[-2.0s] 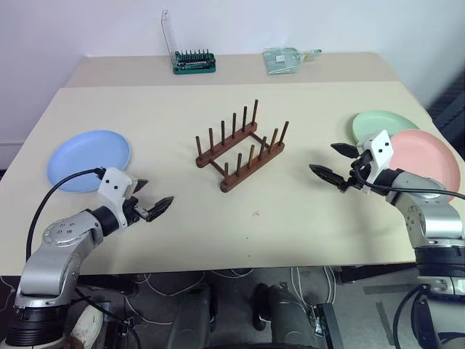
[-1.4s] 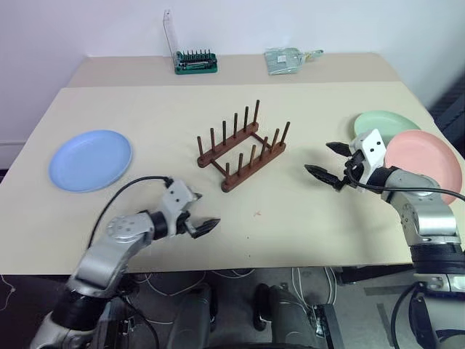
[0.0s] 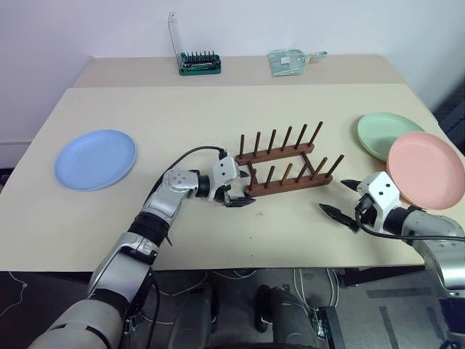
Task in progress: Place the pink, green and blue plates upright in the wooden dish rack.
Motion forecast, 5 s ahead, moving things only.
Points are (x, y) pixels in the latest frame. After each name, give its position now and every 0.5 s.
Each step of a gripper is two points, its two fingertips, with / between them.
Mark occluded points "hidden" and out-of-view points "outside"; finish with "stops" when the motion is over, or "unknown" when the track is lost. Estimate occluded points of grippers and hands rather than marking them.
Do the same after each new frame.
wooden dish rack: (286, 162) (281, 160) (286, 158) (284, 152) (283, 146) (281, 143) (278, 142) (276, 142) (272, 142) stops
pink plate: (426, 170) (419, 168) (425, 172) (424, 169) (423, 167) (404, 151) (361, 115) (326, 84) (323, 88) (315, 87) (312, 101)
green plate: (393, 137) (386, 136) (392, 140) (391, 138) (389, 137) (395, 133) (386, 135) (379, 137) (379, 137) stops
blue plate: (95, 160) (92, 162) (101, 159) (99, 160) (97, 162) (94, 163) (91, 164) (88, 166) stops
left gripper: (249, 174)/(256, 200) (237, 188)/(243, 208) (256, 189)/(262, 207) (261, 194)/(267, 210) (266, 200)/(271, 214) (265, 201)/(269, 214) (258, 195)/(263, 207) (252, 188)/(259, 200) stops
right gripper: (340, 181)/(318, 204) (327, 187)/(322, 193) (330, 181)/(326, 185) (361, 179)/(357, 185) (392, 177)/(389, 185) (391, 159)/(388, 166) (355, 123)/(352, 128) (328, 91)/(324, 94) (327, 91)/(323, 93) (321, 90)/(317, 93) (346, 114)/(334, 122)

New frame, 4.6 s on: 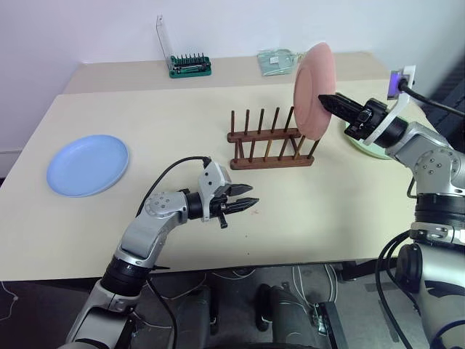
pink plate: (315, 92) (311, 103) (310, 113) (312, 114) (310, 114) (312, 114) stops
green plate: (379, 137) (377, 133) (376, 130) (388, 116) (397, 59) (294, 47) (276, 86) (279, 117) stops
blue plate: (88, 166) (85, 167) (84, 168) (86, 167) (84, 168) (87, 166) (87, 166) (86, 166) (84, 167) (87, 164) (115, 131)
left gripper: (254, 188)/(259, 199) (256, 190)/(261, 201) (257, 191)/(263, 203) (256, 191)/(262, 203) (250, 184)/(257, 195) (221, 149)/(231, 159) (230, 171)/(238, 182) (224, 162)/(236, 173) (154, 127)/(181, 137) (68, 168)/(77, 168) (95, 146)/(99, 153)
right gripper: (322, 94)/(318, 97) (352, 119)/(339, 128) (375, 140)/(358, 153) (378, 132)/(375, 139) (382, 86)/(379, 91) (301, 65)/(296, 69) (286, 86)/(279, 90) (294, 79)/(280, 90) (282, 56)/(264, 89) (236, 99)/(227, 136) (227, 112)/(222, 125)

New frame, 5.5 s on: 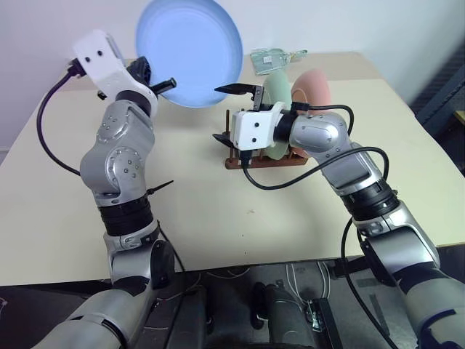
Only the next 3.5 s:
blue plate: (189, 51) (209, 55) (209, 42) (214, 11) (225, 50) (237, 89) (244, 116) (242, 116)
left gripper: (145, 58)/(149, 65) (163, 59)/(164, 67) (154, 68)/(152, 76) (149, 156)/(169, 161) (165, 161)/(183, 168) (182, 167)/(197, 175) (190, 173)/(203, 181) (176, 179)/(189, 187)
right gripper: (212, 135)/(214, 89) (219, 120)/(215, 94) (214, 90)/(210, 85) (203, 0)/(195, 0) (224, 25)/(211, 29) (245, 49)/(227, 58) (283, 69)/(263, 90) (365, 153)/(349, 165)

